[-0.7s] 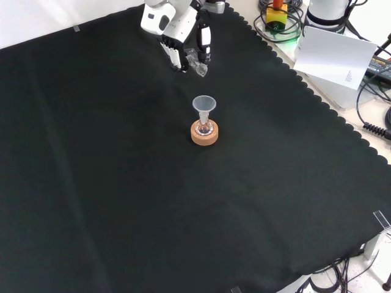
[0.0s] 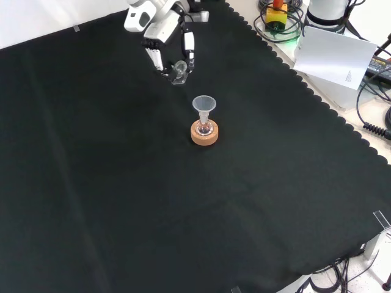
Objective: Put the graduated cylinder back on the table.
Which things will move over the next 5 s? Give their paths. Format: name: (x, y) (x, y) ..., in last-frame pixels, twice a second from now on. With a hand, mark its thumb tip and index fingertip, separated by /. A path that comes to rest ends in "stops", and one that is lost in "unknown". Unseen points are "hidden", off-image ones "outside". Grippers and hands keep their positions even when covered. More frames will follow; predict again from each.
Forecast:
clear graduated cylinder: (180, 72) (168, 78) (156, 83) (156, 89) (156, 95) (155, 99) (153, 100) (152, 99) (152, 98) stops
white and black robot hand: (188, 71)/(172, 78) (176, 78)/(160, 83) (164, 84)/(148, 88) (164, 90)/(148, 94) (164, 96)/(148, 100) (163, 100)/(148, 104) (162, 101)/(146, 105) (160, 101)/(145, 104) (160, 101)/(145, 104) (162, 100)/(147, 103) (163, 100)/(149, 102)

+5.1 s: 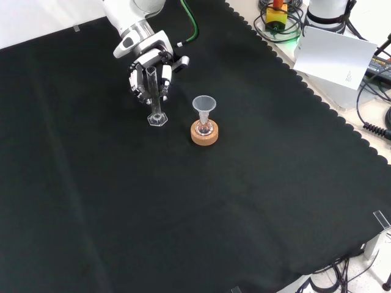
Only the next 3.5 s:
white and black robot hand: (164, 100)/(149, 102) (164, 98)/(148, 101) (161, 98)/(144, 103) (160, 97)/(137, 102) (159, 96)/(131, 101) (158, 85)/(125, 88) (159, 61)/(119, 58) (159, 46)/(116, 40)

